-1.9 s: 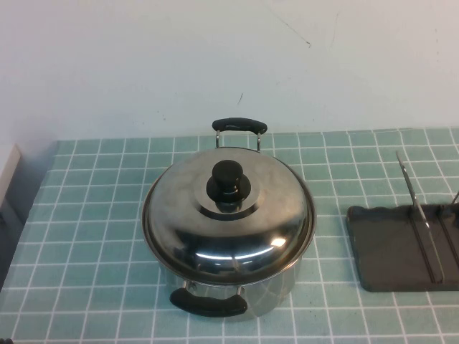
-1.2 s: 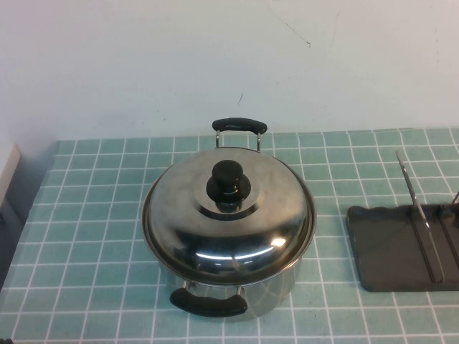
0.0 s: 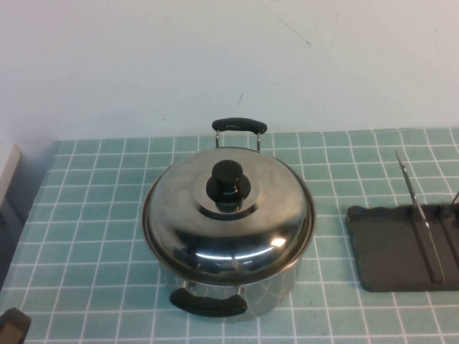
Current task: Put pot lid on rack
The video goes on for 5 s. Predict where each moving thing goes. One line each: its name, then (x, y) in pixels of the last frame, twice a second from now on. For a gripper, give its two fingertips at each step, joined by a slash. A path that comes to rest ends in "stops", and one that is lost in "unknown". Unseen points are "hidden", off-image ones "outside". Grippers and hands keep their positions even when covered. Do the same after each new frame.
steel pot lid with black knob: (228, 214) (228, 214) (228, 214) (228, 214) (228, 214) (235, 144) (281, 137) (280, 136) (299, 128) (326, 120) (354, 119)
robot's left gripper: (10, 316)/(10, 316) (60, 186)/(60, 186) (177, 139)/(177, 139) (208, 144)/(249, 172) (231, 169)/(249, 181) (218, 78)/(241, 94) (253, 66)/(275, 65) (237, 72)/(255, 66) (248, 80)/(265, 75) (280, 107)/(299, 106) (266, 104)/(297, 109)
robot's right gripper: outside outside outside outside outside outside outside (418, 137)/(418, 146) (385, 103)/(383, 122) (355, 107)/(355, 118) (374, 89)/(375, 88)

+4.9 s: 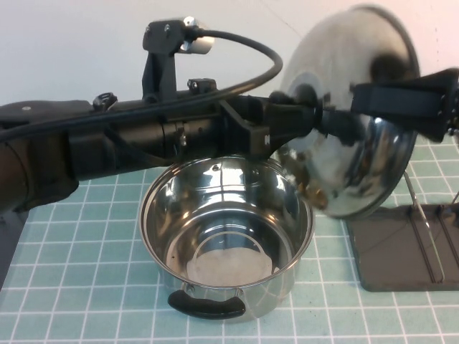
steel pot lid with black knob: (348, 113) (379, 140) (411, 166) (438, 189) (445, 195) stops
robot's left gripper: (273, 109)/(306, 114) (227, 89)/(228, 89) (222, 118)/(223, 118) (222, 123)/(222, 123) (203, 110)/(203, 110) (119, 144)/(119, 144) (30, 234)/(30, 234) (108, 341)/(109, 341) outside stops
robot's right gripper: (362, 97)/(363, 98) (455, 149)/outside (437, 183)/(441, 181) (419, 184)/(433, 179) outside outside outside outside outside outside outside

